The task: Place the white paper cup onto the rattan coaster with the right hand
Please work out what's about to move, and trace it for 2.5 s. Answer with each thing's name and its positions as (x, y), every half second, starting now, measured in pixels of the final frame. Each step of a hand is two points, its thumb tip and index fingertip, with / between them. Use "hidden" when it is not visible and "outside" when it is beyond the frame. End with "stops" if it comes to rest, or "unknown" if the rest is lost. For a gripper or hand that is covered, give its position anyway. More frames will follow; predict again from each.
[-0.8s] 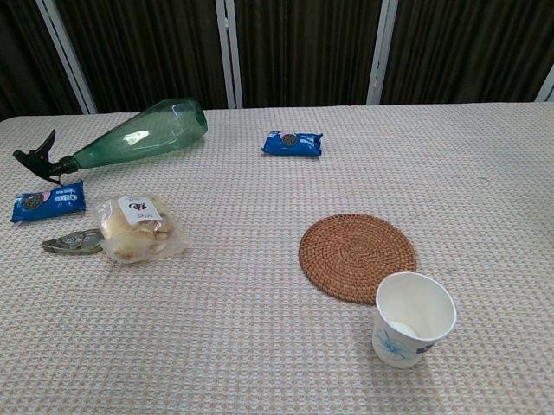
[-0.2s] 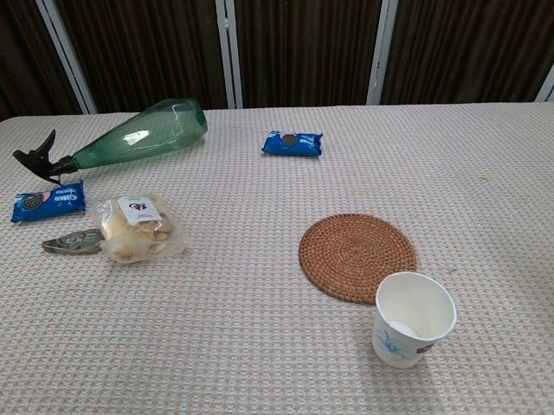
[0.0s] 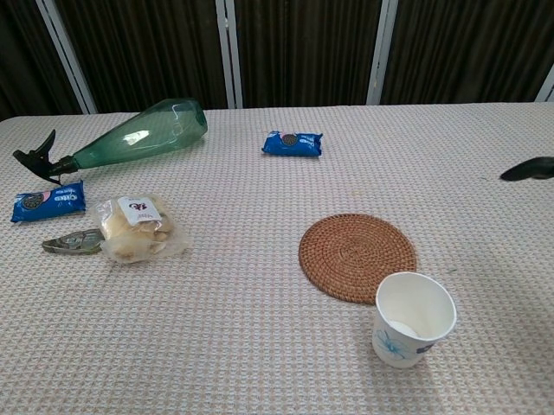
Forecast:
white paper cup: (411, 318) (411, 318) (415, 327) (403, 269) (388, 224) (373, 227)
right robot hand: (552, 290)/(500, 178) (492, 345)/(383, 234) (433, 366)/(357, 289) (407, 298)/(360, 234) (384, 245)/(358, 187) (377, 248)/(345, 179)

